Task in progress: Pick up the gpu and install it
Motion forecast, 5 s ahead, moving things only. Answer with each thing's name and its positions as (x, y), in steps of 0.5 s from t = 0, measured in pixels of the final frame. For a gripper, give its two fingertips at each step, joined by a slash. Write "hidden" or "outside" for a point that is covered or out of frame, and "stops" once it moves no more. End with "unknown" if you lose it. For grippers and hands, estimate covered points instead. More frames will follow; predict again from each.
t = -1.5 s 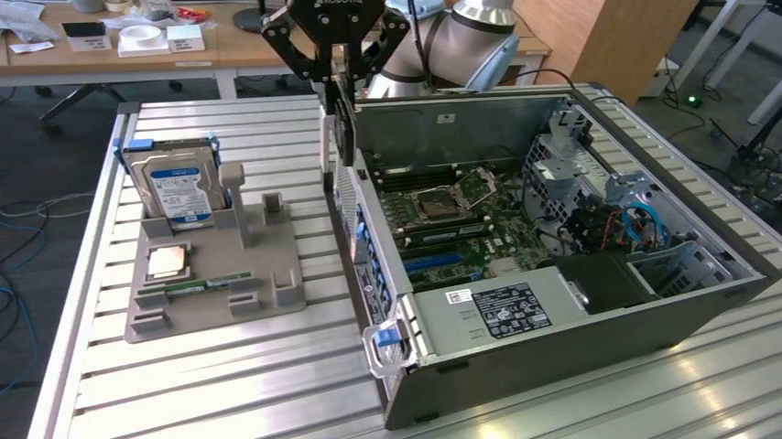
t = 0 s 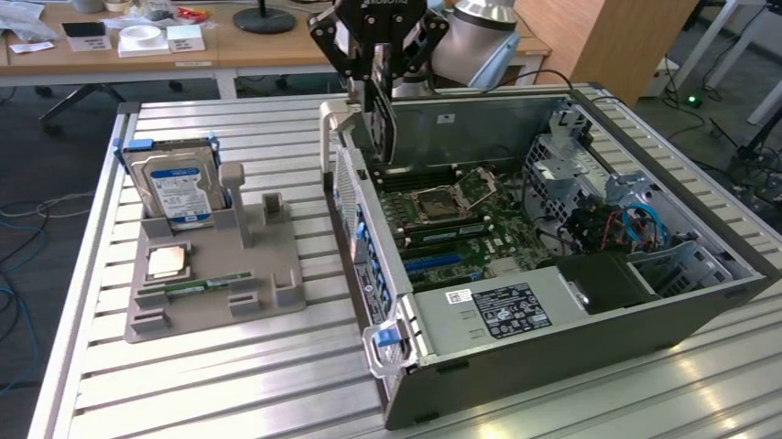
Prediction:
graphics card with black fan: (379, 116) (383, 115) (387, 115) (390, 115) (391, 115) (399, 113) (410, 112) (425, 110) (440, 109) (453, 107) (466, 106)
gripper: (381, 107)/(366, 108) (389, 107)/(375, 108) (391, 106)/(377, 108) (392, 106)/(378, 108) (392, 106)/(378, 108) (398, 106)/(384, 107) (411, 105)/(397, 106) (426, 104)/(412, 105) (440, 103)/(427, 104) (454, 102)/(441, 103) (466, 101)/(453, 102)

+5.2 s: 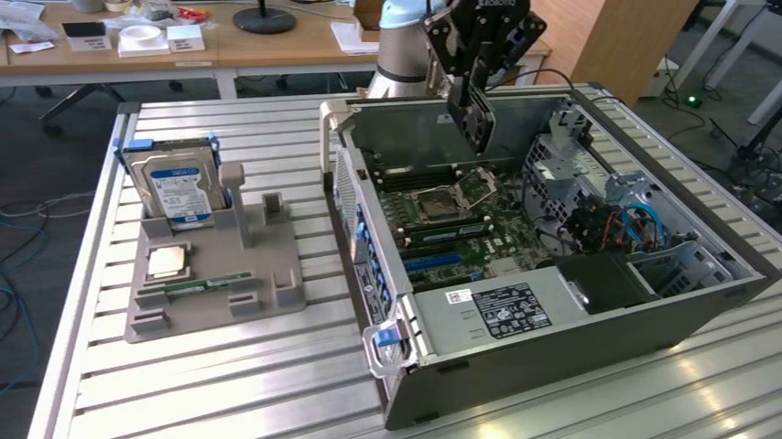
graphics card with black fan: (470, 106) (477, 106) (483, 105) (489, 104) (495, 104) (504, 103) (516, 102) (528, 101) (540, 99) (552, 98) (557, 98)
gripper: (471, 101)/(458, 102) (482, 100)/(469, 101) (491, 99)/(479, 101) (498, 99)/(485, 100) (498, 99)/(485, 100) (505, 99)/(492, 100) (517, 98)/(505, 99) (529, 97)/(518, 98) (543, 96)/(532, 97) (556, 95)/(545, 96) (558, 95)/(547, 96)

